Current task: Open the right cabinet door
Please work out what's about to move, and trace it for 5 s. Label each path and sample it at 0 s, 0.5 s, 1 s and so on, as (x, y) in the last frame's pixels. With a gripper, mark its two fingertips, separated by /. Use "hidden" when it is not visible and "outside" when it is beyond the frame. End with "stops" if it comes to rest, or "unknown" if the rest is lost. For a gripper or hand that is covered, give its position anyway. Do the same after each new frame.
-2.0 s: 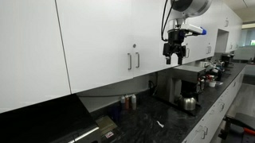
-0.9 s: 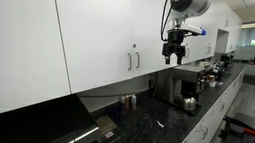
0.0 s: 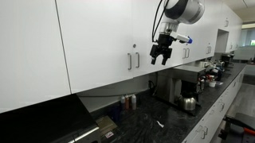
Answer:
gripper: (163, 64)/(154, 64) (153, 63)/(144, 63) (149, 62)/(140, 62) (150, 62)/(141, 63) (150, 62)/(141, 63) (148, 61)/(139, 62) (145, 58)/(136, 59) (143, 58)/(134, 59) (141, 59)/(135, 60) (138, 60)/(136, 60) (138, 60)/(137, 60)

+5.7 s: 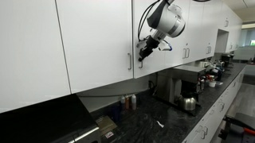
white cabinet door with lock: (151, 33) (153, 34) (156, 34) (159, 34) (161, 35) (163, 35) (165, 35) (167, 35) (170, 36) (174, 36) (177, 36)
gripper: (141, 60)/(140, 61) (145, 61)/(144, 61) (150, 61)/(149, 61) (156, 62)/(156, 62) (160, 62)/(160, 62) (164, 62)/(163, 62) (169, 62)/(168, 62) (174, 62)/(173, 62) (181, 64)/(177, 61) (190, 63)/(183, 58) (196, 62)/(189, 56)

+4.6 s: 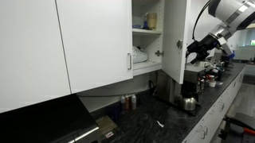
gripper: (191, 63)/(184, 58) (196, 61)/(190, 53) (196, 53)/(191, 43) (197, 50)/(192, 39) (201, 50)/(194, 39) (207, 48)/(197, 40) (207, 48)/(198, 40) (207, 48)/(198, 40) (208, 48)/(198, 40) (218, 47)/(208, 40) (231, 46)/(221, 39)

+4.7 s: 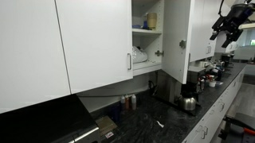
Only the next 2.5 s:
gripper: (223, 47)/(212, 40) (234, 45)/(225, 39) (236, 45)/(228, 38) (230, 45)/(224, 41) (224, 44)/(220, 41) (215, 44)/(213, 42)

